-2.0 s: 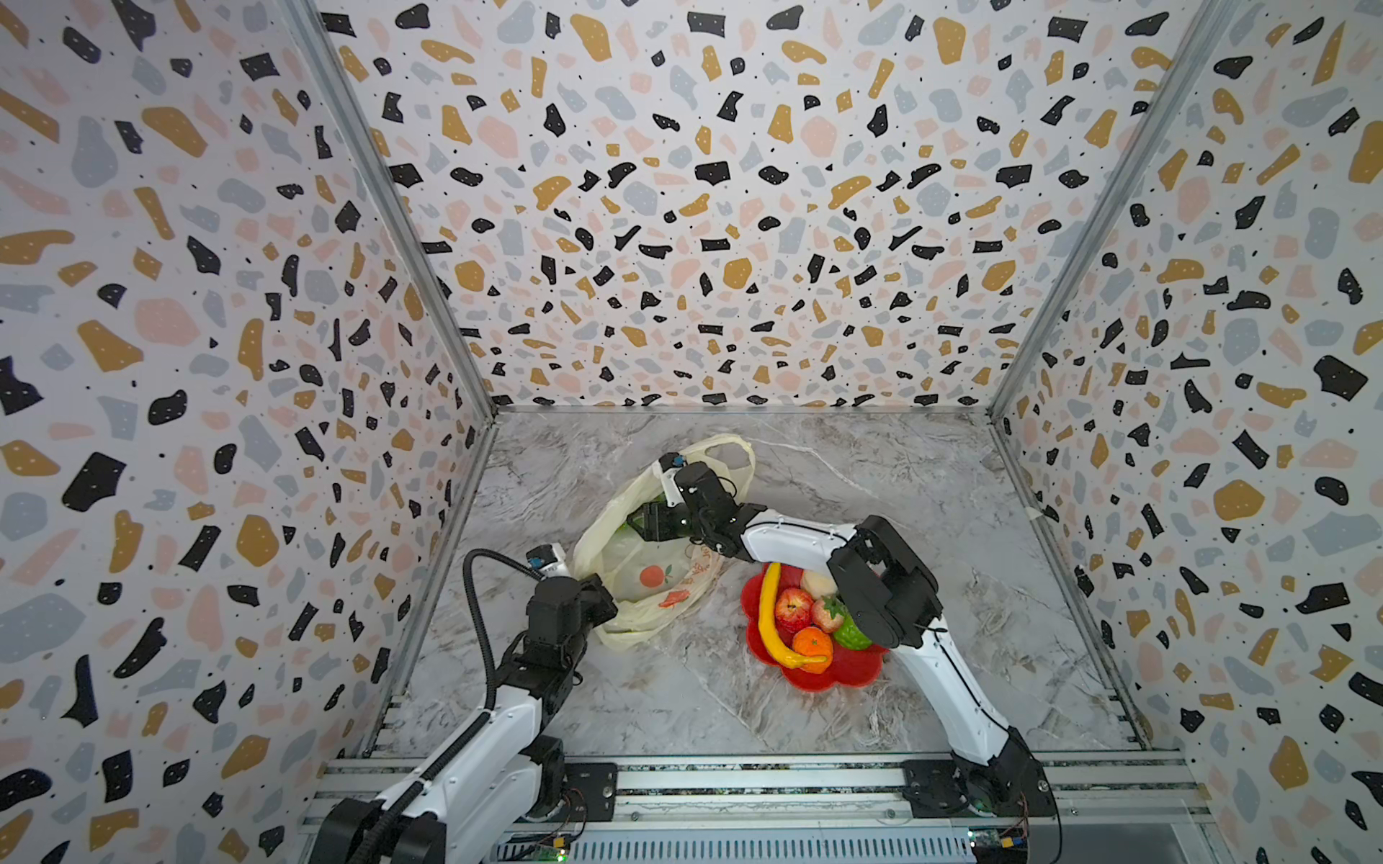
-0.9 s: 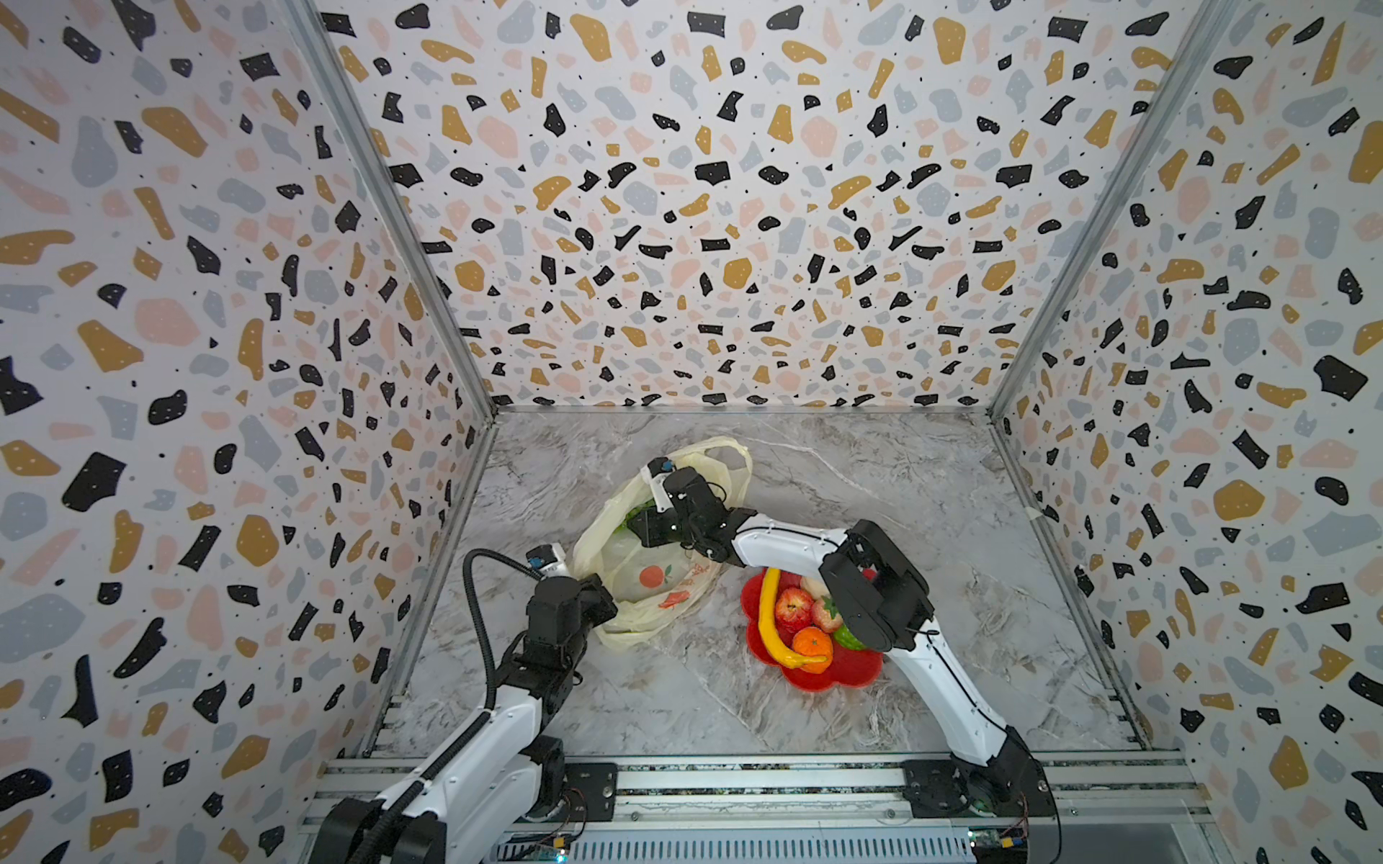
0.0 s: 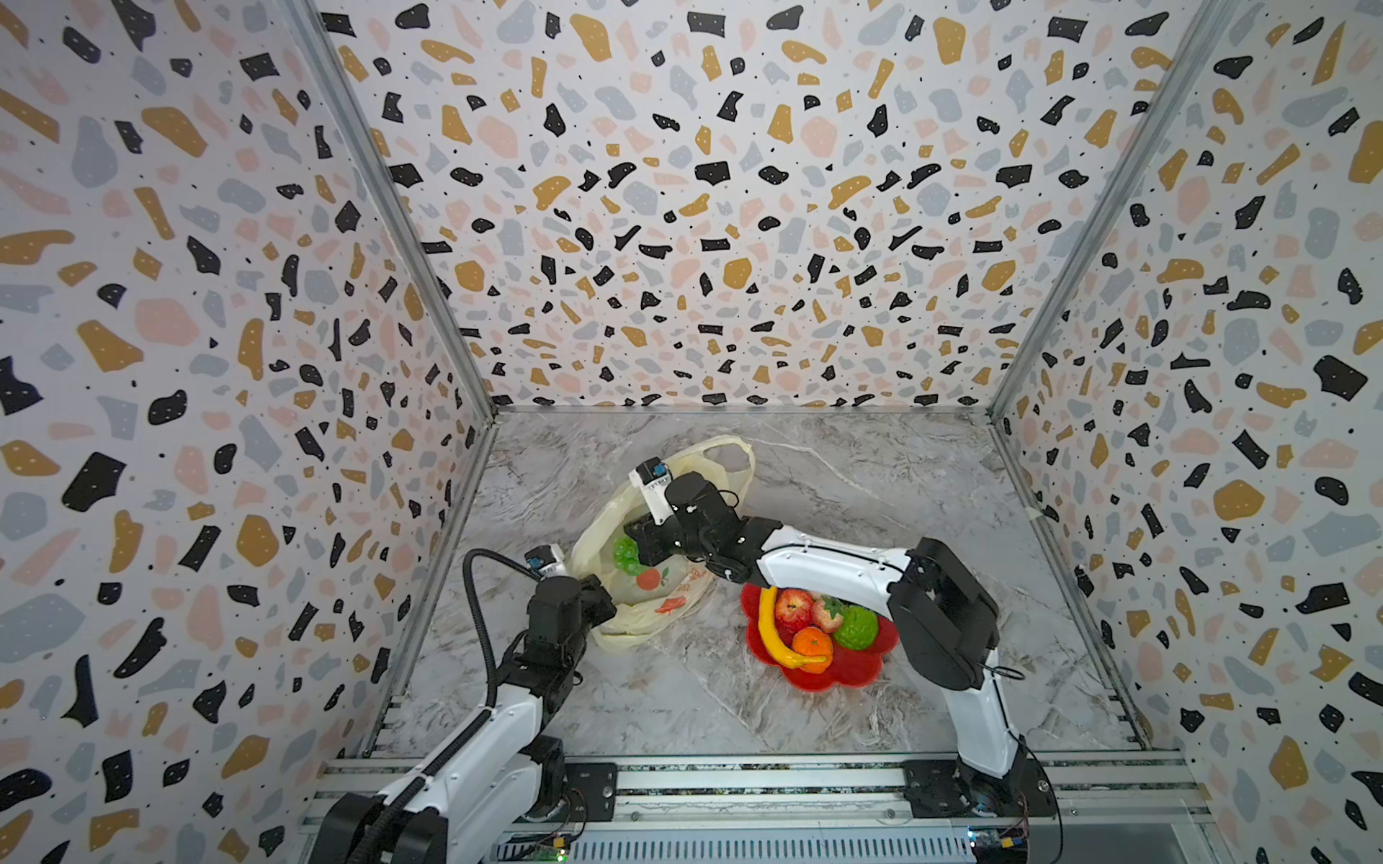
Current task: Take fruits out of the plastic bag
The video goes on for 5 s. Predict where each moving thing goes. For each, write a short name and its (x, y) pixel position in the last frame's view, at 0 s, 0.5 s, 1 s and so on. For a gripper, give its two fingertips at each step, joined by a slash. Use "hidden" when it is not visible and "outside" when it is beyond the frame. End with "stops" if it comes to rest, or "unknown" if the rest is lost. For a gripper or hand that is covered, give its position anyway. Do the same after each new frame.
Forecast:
bunch of green grapes: (629, 553) (657, 553) (726, 546) (776, 549) (784, 564) (811, 566) (819, 575) (821, 576) (821, 572) (804, 566) (793, 595)
robot's right gripper: (625, 528)/(625, 528) (657, 526)/(657, 526) (736, 499)/(736, 499) (781, 519)/(781, 519) (802, 537)/(802, 537) (836, 529)/(836, 529) (847, 557)/(848, 557) (841, 571)/(841, 571) (848, 566)/(848, 566) (828, 515)/(828, 515) (803, 555)/(803, 555)

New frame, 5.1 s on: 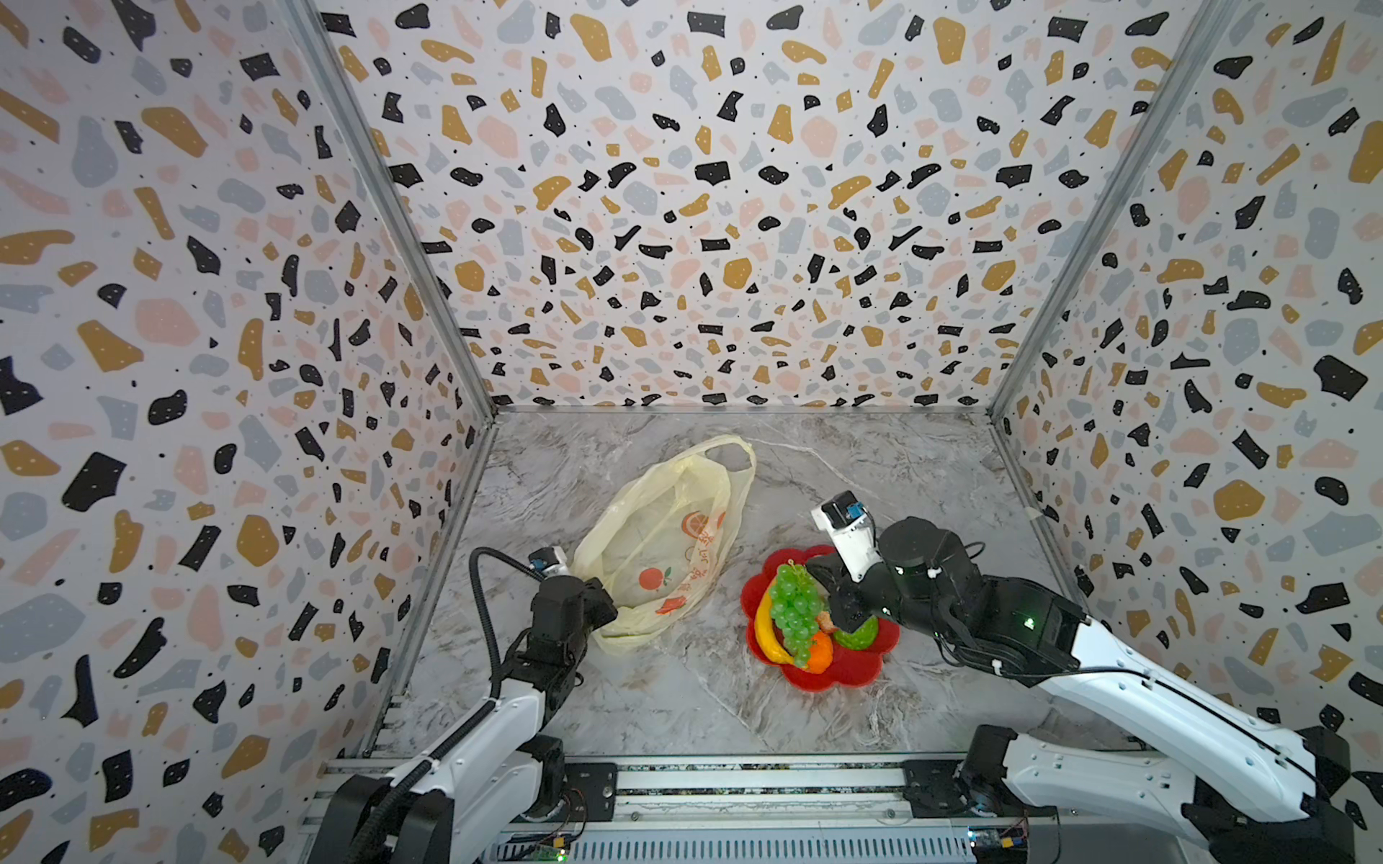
bunch of green grapes: (797, 611) (832, 635) (832, 646) (806, 650) (800, 657) (815, 654) stops
pale yellow plastic bag: (661, 544) (661, 544) (661, 544) (661, 544) (661, 544) (661, 544) (661, 544) (661, 544) (687, 523) (763, 467) (763, 460)
robot's left gripper: (597, 581)/(597, 581) (597, 581)/(597, 581) (597, 581)/(597, 581) (597, 581)/(597, 581) (597, 581)/(597, 581) (597, 581)/(597, 581) (597, 581)/(598, 581) (598, 581)/(598, 581) (619, 533)/(619, 533) (691, 459)/(691, 459) (680, 444)/(713, 438)
robot's right gripper: (808, 565)/(808, 565) (833, 611)/(834, 611) (833, 633)/(833, 633) (807, 641)/(807, 641) (800, 643)/(804, 640) (810, 616)/(810, 616) (801, 611)/(805, 608) (788, 619)/(798, 611) (834, 582)/(862, 572) (875, 605)/(904, 612) (870, 639)/(897, 652)

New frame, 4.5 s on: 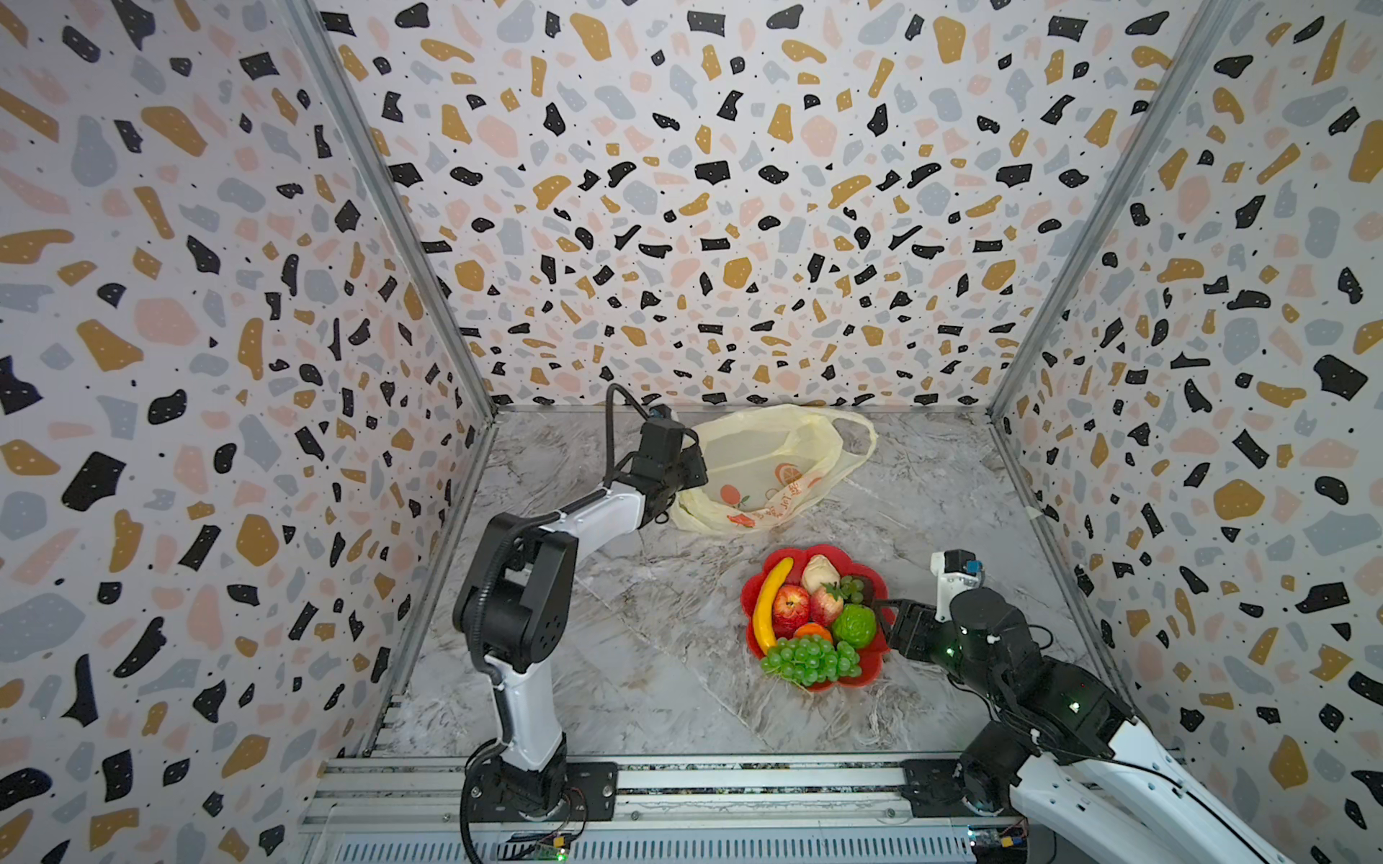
bunch of green grapes: (810, 661) (810, 661) (810, 661) (809, 661) (800, 652) (769, 625) (747, 606) stops
red bowl of assorted fruit: (819, 620) (819, 620) (819, 620) (819, 620) (810, 610) (779, 586) (755, 569) stops
robot's left gripper: (691, 459)/(691, 459) (680, 444)/(713, 438) (624, 466)/(671, 452) (590, 528)/(637, 510) (587, 531)/(634, 514) (582, 531)/(630, 513) (580, 531)/(628, 513) (559, 542)/(609, 519) (519, 535)/(574, 510) (530, 532)/(584, 520) (537, 533)/(591, 523)
robot's right gripper: (875, 605)/(904, 612) (870, 639)/(897, 652) (868, 666)/(886, 677) (859, 675)/(865, 681) (847, 664)/(852, 668) (817, 635)/(822, 640) (797, 602)/(807, 610) (850, 567)/(872, 582) (904, 531)/(942, 537) (911, 532)/(954, 532) (902, 534)/(954, 532)

